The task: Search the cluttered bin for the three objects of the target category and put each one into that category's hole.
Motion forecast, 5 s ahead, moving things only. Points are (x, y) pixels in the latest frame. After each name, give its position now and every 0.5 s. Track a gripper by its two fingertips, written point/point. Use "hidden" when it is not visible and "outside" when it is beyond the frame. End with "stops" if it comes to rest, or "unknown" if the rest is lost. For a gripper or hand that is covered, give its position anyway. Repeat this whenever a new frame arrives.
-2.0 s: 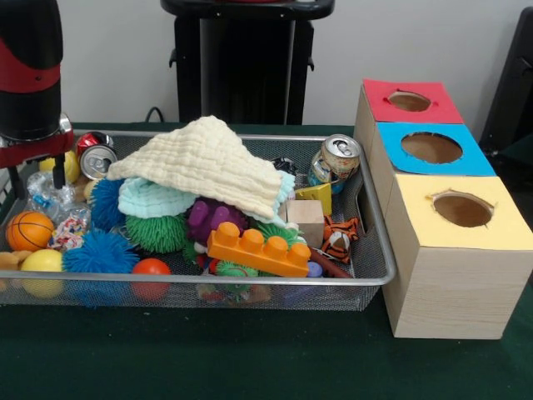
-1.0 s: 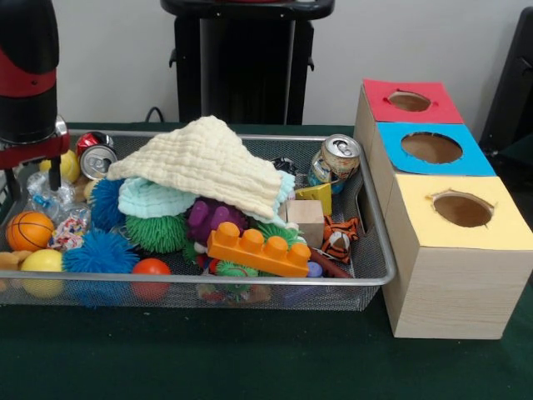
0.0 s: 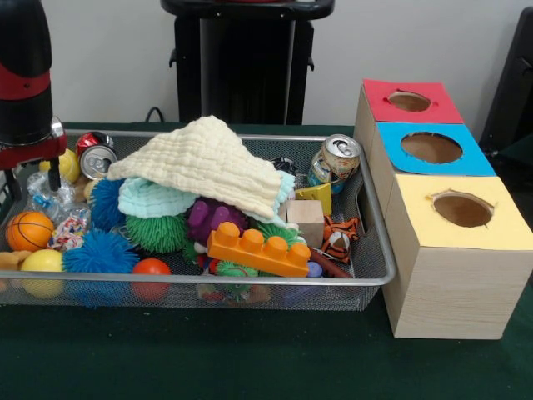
gripper: (46, 192)/(18, 201) (47, 193)/(19, 202) (48, 193)/(20, 202) (51, 196)/(22, 205) (47, 209)/(47, 209) (49, 210)/(49, 210) (68, 206)/(40, 216) (75, 208)/(46, 218) (74, 204)/(45, 214) (77, 204)/(49, 215) (80, 213)/(53, 223)

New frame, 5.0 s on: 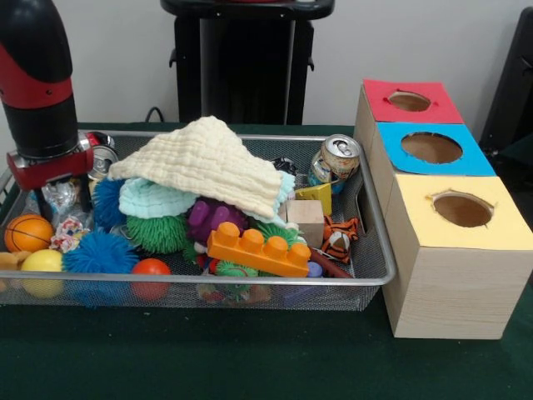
clear plastic bag with blue print: (57, 215) (57, 216) (57, 217) (56, 217) (55, 215) (49, 206) (38, 189) (42, 170) (43, 126) (58, 90) (92, 64)
small orange basketball: (28, 235) (28, 235) (28, 235) (28, 235) (27, 235) (28, 234) (33, 227) stops
gripper: (79, 215)/(52, 225) (77, 218)/(50, 228) (54, 224)/(53, 225) (54, 225)/(54, 225) (51, 219)/(50, 219) (24, 193)/(23, 193) (7, 172)/(6, 172) (21, 152)/(21, 152) (13, 102)/(13, 102) (13, 59)/(13, 59) (64, 40)/(64, 40)

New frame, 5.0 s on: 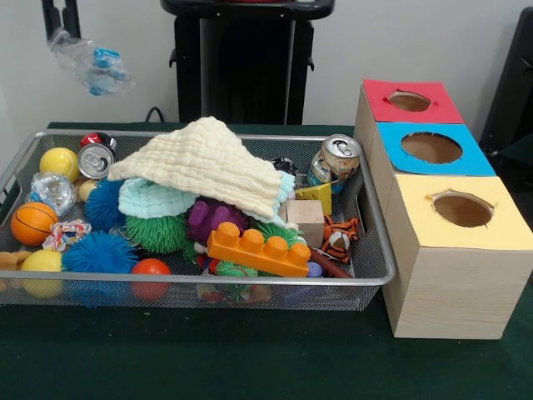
clear plastic bag with blue print: (92, 64) (130, 49) (170, 35) (214, 30) (241, 35) (263, 41) (305, 46) (357, 48) (414, 60) (441, 73) (430, 85)
gripper: (62, 40)/(62, 40) (96, 22)/(96, 22) (133, 4)/(133, 4) (183, 0)/(183, 0) (209, 8)/(209, 8) (233, 15)/(233, 15) (280, 21)/(280, 21) (330, 24)/(330, 24) (394, 37)/(394, 37) (425, 50)/(425, 50) (399, 59)/(399, 59)

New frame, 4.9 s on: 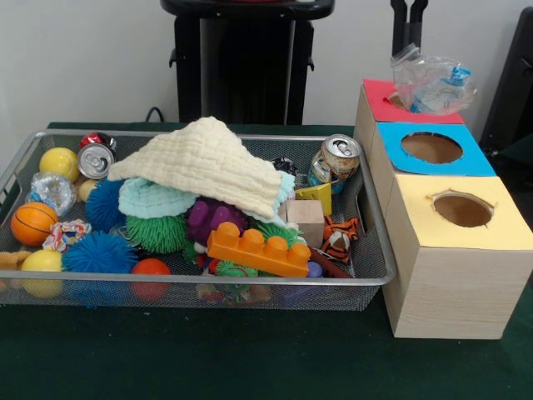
clear plastic bag with blue print: (432, 82) (423, 93) (426, 111) (426, 127) (425, 136) (430, 135) (448, 132) (449, 134) (440, 136) (437, 134) (436, 131)
gripper: (403, 57)/(403, 57) (395, 66)/(395, 66) (397, 86)/(397, 86) (399, 103)/(399, 103) (395, 112)/(395, 112) (398, 111)/(398, 111) (419, 108)/(419, 108) (420, 115)/(420, 115) (413, 119)/(413, 119) (411, 117)/(411, 117) (412, 113)/(412, 113)

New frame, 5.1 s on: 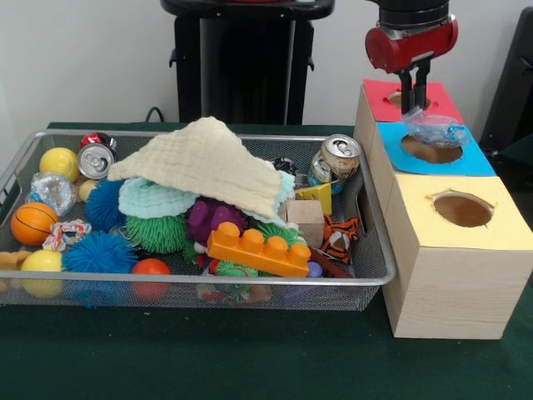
clear plastic bag with blue print: (436, 130) (432, 130) (430, 134) (430, 146) stops
gripper: (412, 112)/(412, 112) (407, 112)/(407, 112) (406, 115)/(406, 115) (416, 113)/(393, 123) (415, 114)/(392, 124) (414, 113)/(391, 123) (414, 102)/(390, 111) (416, 100)/(392, 108) (415, 104)/(390, 112) (425, 113)/(398, 121) (437, 116)/(409, 124)

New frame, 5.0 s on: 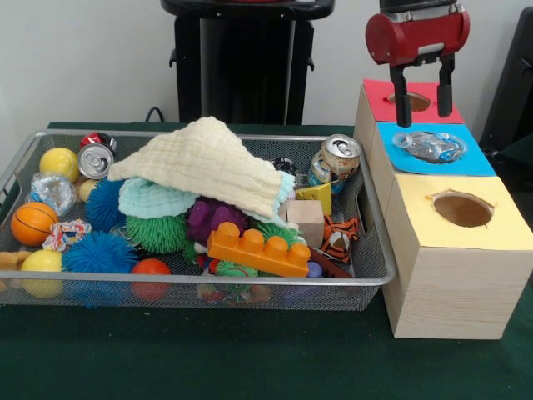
gripper: (437, 116)/(409, 124) (441, 107)/(413, 115) (455, 73)/(423, 80) (460, 69)/(428, 76) (470, 82)/(441, 90) (433, 84)/(433, 84) (426, 85)/(426, 85) (427, 100)/(427, 100) (428, 117)/(428, 117) (421, 127)/(421, 127) (417, 130)/(417, 130)

